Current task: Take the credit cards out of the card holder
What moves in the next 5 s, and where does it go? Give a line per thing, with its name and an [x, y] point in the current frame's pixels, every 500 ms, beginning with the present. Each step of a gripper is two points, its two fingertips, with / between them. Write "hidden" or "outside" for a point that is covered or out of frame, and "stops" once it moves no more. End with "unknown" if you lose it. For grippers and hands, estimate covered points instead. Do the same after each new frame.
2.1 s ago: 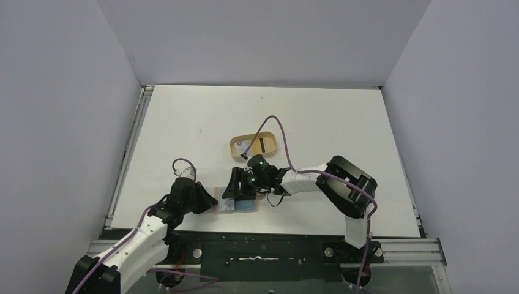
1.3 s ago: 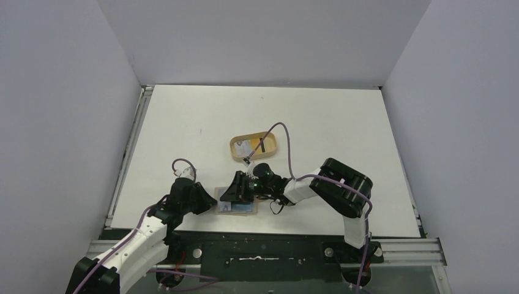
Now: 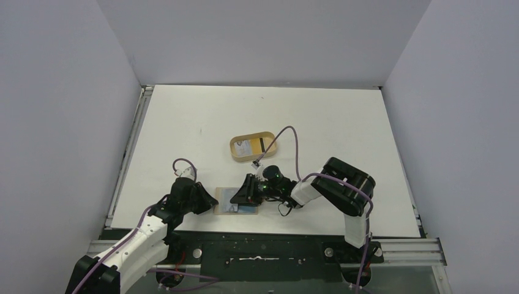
silver credit card: [230, 201] [231, 201] [233, 201] [237, 201] [244, 193] [251, 172] [255, 151] [252, 141] [244, 143] [242, 145] [241, 149]
robot's right gripper: [231, 201]/[233, 203] [232, 202]/[233, 203] [235, 203]/[235, 204] [239, 202]/[239, 202] [246, 202]/[246, 202] [255, 173]/[255, 173] [261, 150]/[261, 150] [254, 142]/[254, 142] [244, 144]/[244, 144] [243, 148]/[243, 148] [241, 154]/[244, 154]

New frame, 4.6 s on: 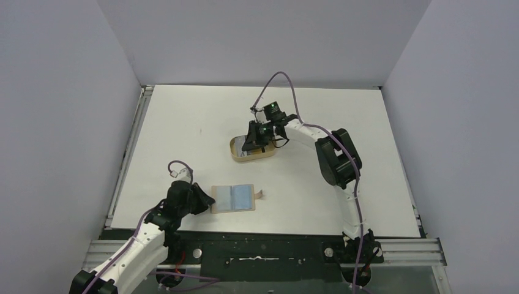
tan card holder with blue lining: [234, 198] [233, 197] [226, 188] [224, 181] [226, 181] [226, 184] [225, 188] stops
robot's left gripper: [214, 200]/[214, 200] [213, 200]/[213, 200] [207, 188]/[207, 188] [204, 184]/[204, 184] [207, 184]/[207, 184] [210, 187]/[210, 187] [208, 191]/[208, 191] [206, 194]/[206, 194] [206, 196]/[206, 196] [206, 196]/[206, 196] [211, 191]/[211, 191]
robot's right gripper: [242, 150]/[242, 150] [240, 152]/[246, 152] [244, 139]/[259, 139] [248, 126]/[265, 125] [268, 145]/[285, 142] [258, 185]/[276, 182] [253, 188]/[273, 185] [245, 189]/[264, 186] [247, 183]/[252, 183] [249, 179]/[249, 179] [248, 179]/[248, 179]

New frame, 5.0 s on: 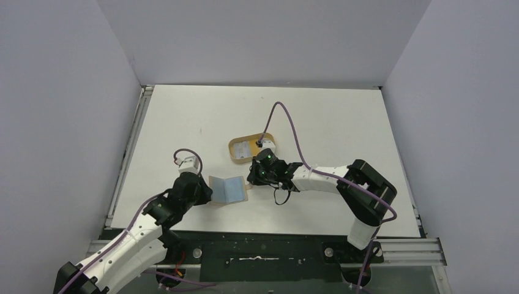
tan card holder with blue lining: [228, 190] [235, 189] [236, 189] [239, 189] [242, 189] stops
robot's left gripper: [211, 191]/[211, 191] [220, 189]/[223, 188] [219, 185]/[236, 182] [227, 176]/[242, 171] [242, 177]/[255, 169] [239, 177]/[254, 168] [241, 180]/[255, 169] [239, 181]/[252, 168] stops
robot's right gripper: [248, 179]/[248, 179] [248, 179]/[248, 179] [248, 180]/[248, 180] [252, 182]/[252, 182] [257, 180]/[257, 180] [259, 179]/[259, 179] [251, 181]/[251, 181] [248, 185]/[251, 185] [247, 184]/[252, 184] [249, 184]/[261, 183] [250, 190]/[262, 189]

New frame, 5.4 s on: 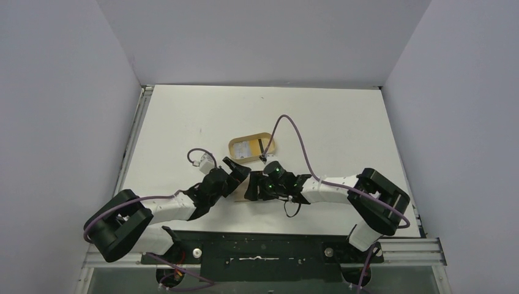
tan card holder with blue lining: [243, 190] [239, 192] [235, 193] [234, 194] [233, 193] [231, 192] [232, 192] [231, 193] stops
robot's left gripper: [237, 182]/[249, 170] [233, 183]/[245, 170] [233, 183]/[244, 170] [229, 186]/[241, 173] [217, 185]/[229, 172] [217, 198]/[231, 187] [223, 195]/[234, 187] [225, 197]/[225, 197] stops
robot's right gripper: [246, 196]/[257, 196] [237, 198]/[245, 199] [243, 201]/[243, 201] [248, 198]/[248, 198] [254, 191]/[256, 192] [244, 192]/[252, 193] [235, 193]/[242, 194] [237, 194]/[240, 194] [238, 192]/[244, 193] [239, 181]/[243, 179] [238, 188]/[243, 186]

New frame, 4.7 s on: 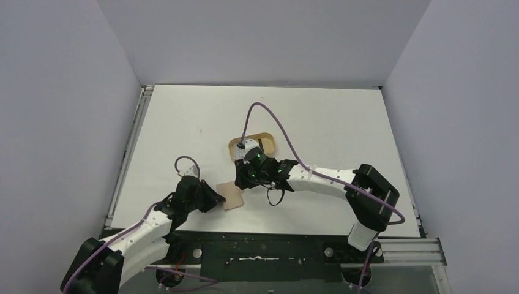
robot's right gripper: [236, 183]/[241, 182] [239, 189]/[245, 186] [238, 188]/[245, 185] [239, 190]/[244, 187] [239, 189]/[243, 187] [238, 187]/[241, 186] [239, 187]/[240, 186] [238, 186]/[238, 186] [232, 187]/[232, 187] [229, 197]/[235, 194] [229, 173]/[236, 170]

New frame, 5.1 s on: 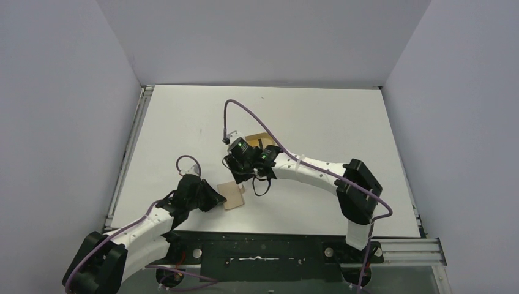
robot's right gripper: [235, 177]/[242, 174] [241, 183]/[246, 180] [241, 185]/[245, 183] [242, 186]/[244, 184] [242, 186]/[242, 186] [237, 191]/[237, 191] [232, 195]/[232, 195] [230, 196]/[230, 196] [231, 194]/[231, 194] [232, 191]/[232, 191] [228, 196]/[228, 196]

